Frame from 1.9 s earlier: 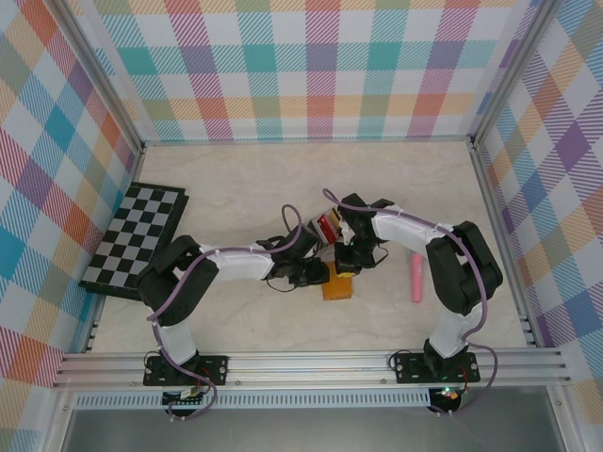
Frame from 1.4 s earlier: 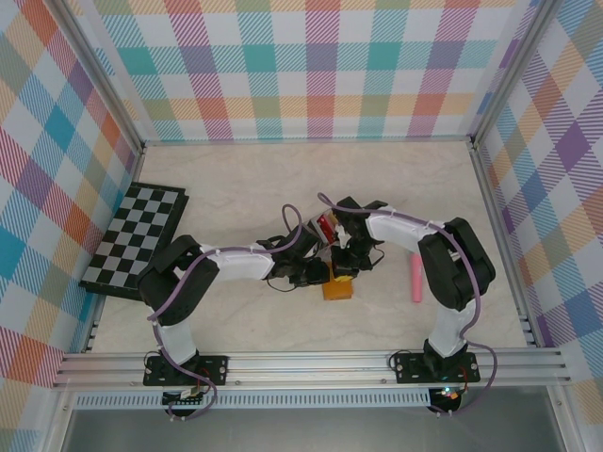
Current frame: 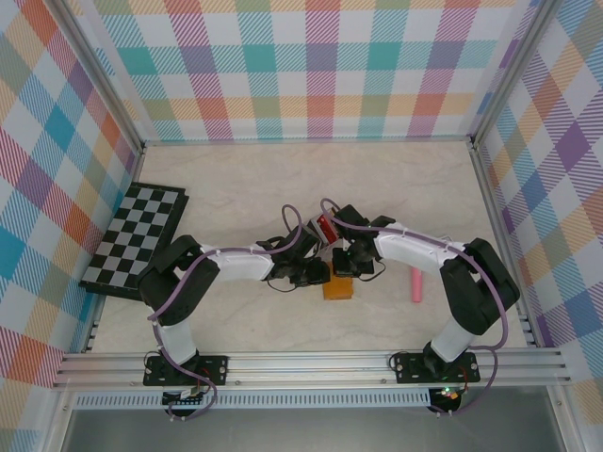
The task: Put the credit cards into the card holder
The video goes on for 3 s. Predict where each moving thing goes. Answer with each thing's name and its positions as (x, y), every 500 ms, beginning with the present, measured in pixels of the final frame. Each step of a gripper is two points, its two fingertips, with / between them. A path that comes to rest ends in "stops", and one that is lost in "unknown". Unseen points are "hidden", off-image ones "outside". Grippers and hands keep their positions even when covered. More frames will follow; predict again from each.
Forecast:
orange leather card holder: (336, 281) (336, 281) (336, 281) (336, 281) (347, 281) stops
robot's left gripper: (322, 280)/(328, 279) (322, 280)/(328, 279) (322, 280)/(328, 279) (322, 280)/(328, 280) (303, 257)/(318, 256) (195, 225)/(228, 216) (188, 231)/(222, 228)
robot's right gripper: (340, 274)/(341, 274) (340, 276)/(340, 276) (339, 277)/(339, 277) (340, 279)/(340, 279) (354, 234)/(380, 239) (411, 233)/(442, 238) (401, 222)/(429, 223)

